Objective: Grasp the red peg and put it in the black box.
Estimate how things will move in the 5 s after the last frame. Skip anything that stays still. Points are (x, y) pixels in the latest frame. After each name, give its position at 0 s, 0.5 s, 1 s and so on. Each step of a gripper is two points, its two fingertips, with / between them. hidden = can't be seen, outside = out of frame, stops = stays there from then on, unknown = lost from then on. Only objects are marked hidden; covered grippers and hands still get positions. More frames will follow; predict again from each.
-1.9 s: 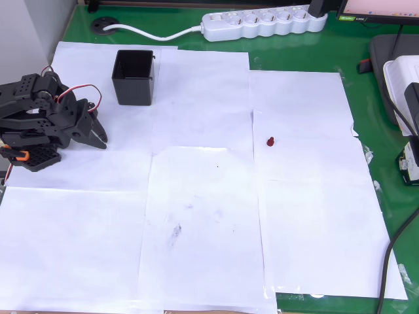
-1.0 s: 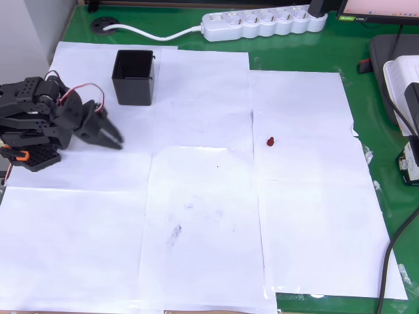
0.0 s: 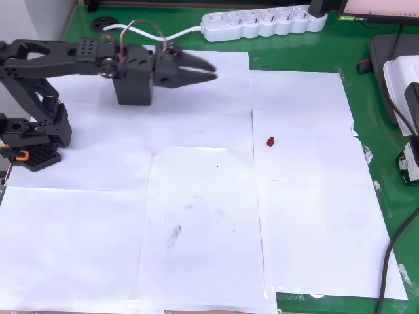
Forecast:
black robot gripper: (217, 77)/(216, 70) (233, 106)/(233, 99) (250, 135)/(249, 129) (229, 144)/(229, 138) (236, 139)/(235, 127) (243, 143)/(237, 118) (246, 146)/(237, 113) (248, 147)/(236, 108) (258, 149)/(246, 109) (266, 150)/(253, 110) (269, 151)/(256, 111)

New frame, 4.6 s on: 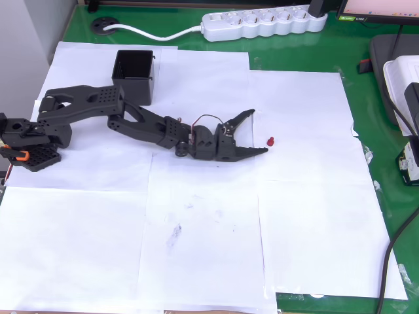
black robot gripper: (268, 150)/(255, 110) (269, 151)/(257, 111) (271, 152)/(259, 112) (271, 152)/(260, 113) (271, 150)/(260, 112) (270, 148)/(259, 111) (269, 143)/(257, 107) (269, 141)/(256, 106) (269, 143)/(260, 112) (270, 145)/(264, 120) (270, 145)/(266, 131)

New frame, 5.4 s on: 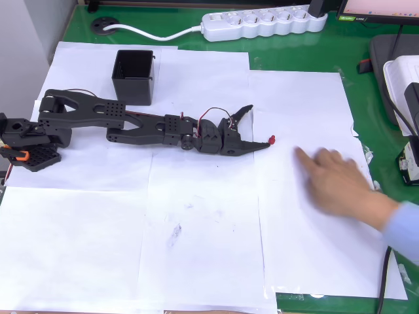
red peg: (272, 140) (265, 139) (263, 139) (263, 139) (263, 139) (263, 140) (263, 141) stops
black robot gripper: (270, 145)/(253, 105) (270, 145)/(252, 105) (270, 145)/(252, 105) (270, 145)/(265, 126) (270, 145)/(269, 137) (270, 146)/(270, 140) (270, 147)/(270, 141) (271, 147)/(265, 127) (271, 148)/(261, 117) stops

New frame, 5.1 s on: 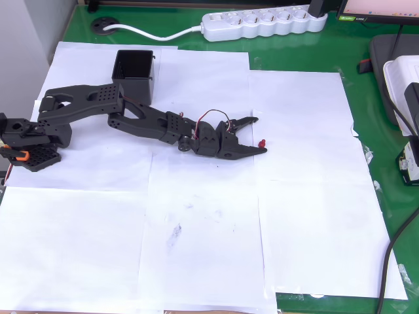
red peg: (262, 144) (262, 144) (263, 145) (253, 89) (244, 34) (196, 11) (155, 40) hidden hidden hidden hidden
black robot gripper: (267, 150)/(258, 118) (266, 150)/(259, 122) (266, 150)/(264, 142) (255, 95)/(254, 86) (245, 39)/(244, 31) (196, 15)/(196, 8) (153, 45)/(155, 37) (134, 56)/(137, 48) (131, 54)/(133, 47) (128, 52)/(130, 45) (119, 93)/(121, 86)

